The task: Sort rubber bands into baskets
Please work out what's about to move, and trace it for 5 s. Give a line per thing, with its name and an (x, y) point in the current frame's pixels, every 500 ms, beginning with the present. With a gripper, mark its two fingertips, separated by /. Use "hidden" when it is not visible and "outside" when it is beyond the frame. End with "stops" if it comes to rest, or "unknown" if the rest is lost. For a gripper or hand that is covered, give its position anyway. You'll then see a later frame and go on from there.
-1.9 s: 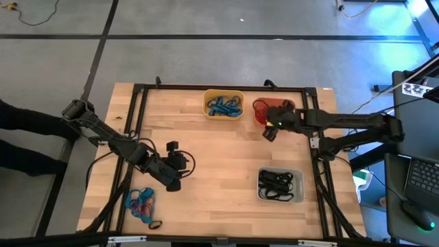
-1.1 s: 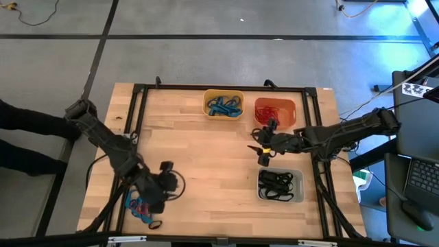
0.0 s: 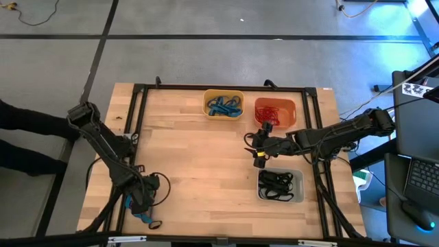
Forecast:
wide blue rubber band: (140, 196) (140, 196) (139, 198) (148, 194) (159, 186) (162, 176) (188, 160) (197, 150) (211, 155) (217, 163) (218, 159)
thin blue rubber band: hidden hidden hidden hidden (160, 191) (165, 183) (197, 165) (202, 167) stops
wide blue rubber band: (141, 213) (141, 213) (141, 213) (148, 209) (158, 204) (159, 199) (166, 190) stops
thin gray-blue rubber band: hidden hidden hidden hidden (165, 199) (167, 197) (173, 194) stops
red rubber band: hidden hidden hidden hidden (164, 195) (165, 191) (176, 193) stops
red rubber band: hidden hidden (146, 208) (155, 202) (167, 193) (170, 192) (183, 201) stops
robot's left gripper: (143, 189)/(144, 196) (144, 193)/(144, 200) (143, 196)/(143, 196) (150, 197)/(150, 197) (158, 184)/(158, 185) (156, 175)/(156, 175) (185, 162)/(185, 163) (198, 152)/(198, 153) (213, 161)/(212, 161) (217, 166)/(217, 167) (218, 164)/(217, 167)
robot's right gripper: (245, 148)/(247, 138) (245, 148)/(247, 138) (245, 148)/(247, 138) (245, 148)/(247, 138) (245, 148)/(247, 138) (245, 148)/(248, 138) (236, 157)/(238, 143) (219, 162)/(220, 147) (214, 164)/(215, 148) (215, 166)/(214, 161) (215, 162)/(215, 162)

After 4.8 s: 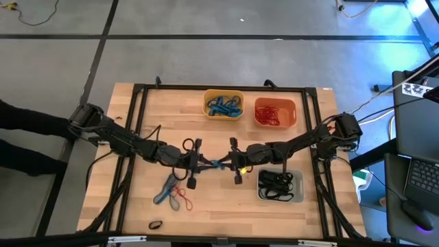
wide blue rubber band: (217, 164) (218, 151) (219, 137) (217, 106) (222, 102) (218, 106) stops
robot's left gripper: (217, 166)/(217, 167) (217, 161)/(216, 170) (204, 159)/(203, 168) (203, 155)/(203, 164) stops
robot's right gripper: (216, 164)/(215, 162) (216, 158)/(216, 157) (219, 139)/(219, 138) (221, 108)/(221, 107) (227, 97)/(227, 96) (223, 107)/(226, 100) (215, 143)/(214, 134) (210, 165)/(208, 151) (212, 170)/(210, 155) (213, 169)/(211, 159) (212, 163)/(212, 161)

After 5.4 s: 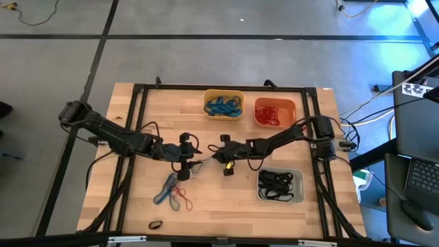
thin blue rubber band: (202, 165) (208, 156) (215, 134) (218, 112) (219, 107) stops
robot's left gripper: (202, 154)/(202, 162) (202, 154)/(202, 162) (202, 154)/(202, 162) (203, 153)/(203, 161) (203, 153)/(203, 161) (203, 153)/(203, 161) (203, 154)/(204, 163) (201, 170)/(199, 179) (193, 188)/(191, 197) (182, 187)/(180, 195) (184, 189)/(181, 196)
robot's right gripper: (213, 157)/(213, 156) (218, 147)/(218, 147) (223, 125)/(223, 124) (223, 104)/(223, 103) (223, 98)/(224, 98) (223, 104)/(228, 97) (222, 136)/(224, 125) (235, 182)/(232, 171) (233, 181)/(231, 170) stops

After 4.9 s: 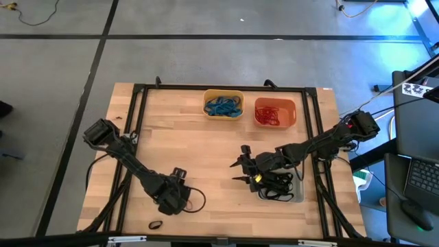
red rubber band: hidden hidden hidden hidden hidden (213, 173) (217, 173) (221, 173) (230, 161) (247, 134) (258, 120)
robot's left gripper: (182, 187)/(179, 195) (186, 190)/(183, 197) (185, 188)/(183, 193) (185, 191)/(185, 191) (198, 174)/(198, 174) (215, 168)/(215, 168) (221, 166)/(221, 166) (222, 170)/(222, 170) (222, 170)/(221, 175) (209, 161)/(209, 169) (208, 158)/(208, 166)
robot's right gripper: (232, 178)/(230, 167) (232, 178)/(230, 167) (232, 178)/(230, 167) (232, 178)/(230, 167) (231, 175)/(230, 164) (226, 178)/(225, 163) (221, 178)/(219, 166) (220, 174)/(219, 173) (220, 169)/(220, 169) (239, 140)/(239, 140) (260, 108)/(260, 108)

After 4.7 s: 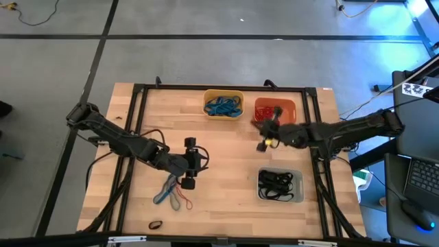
red rubber band: (254, 123) (261, 118) (268, 113) stops
robot's left gripper: (208, 159)/(208, 167) (208, 158)/(208, 166) (208, 158)/(208, 166) (208, 158)/(208, 166) (208, 159)/(208, 166) (209, 159)/(209, 167) (195, 173)/(194, 180) (185, 179)/(185, 186) (182, 190)/(180, 196) (180, 193)/(179, 199) (184, 192)/(184, 192)
robot's right gripper: (250, 123)/(250, 123) (267, 104)/(267, 104) (271, 109)/(273, 107) (256, 114)/(262, 108) (243, 130)/(246, 121) (241, 133)/(244, 123) (238, 135)/(241, 125) (237, 143)/(238, 133) (237, 147)/(238, 136) stops

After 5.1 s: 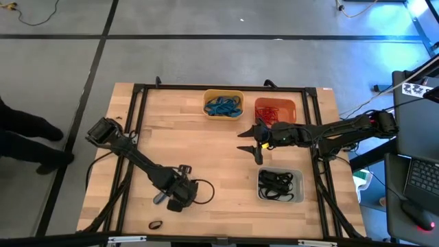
red rubber band: hidden (204, 169) (213, 168) (221, 159) (224, 153) (224, 153) (221, 152) (234, 136) (247, 120) (258, 112) (263, 112)
robot's left gripper: (187, 190)/(187, 190) (198, 172)/(198, 173) (208, 163)/(208, 163) (214, 155)/(214, 156) (217, 152)/(217, 153) (217, 152)/(217, 153) (216, 151)/(218, 159) (209, 151)/(211, 158) (204, 146)/(205, 154) stops
robot's right gripper: (237, 147)/(238, 136) (237, 147)/(238, 137) (231, 157)/(229, 146) (225, 157)/(224, 146) (219, 157)/(218, 148) (219, 154)/(219, 154) (219, 153)/(219, 152) (230, 137)/(230, 136) (246, 119)/(247, 119) (259, 110)/(259, 110) (270, 109)/(270, 109)

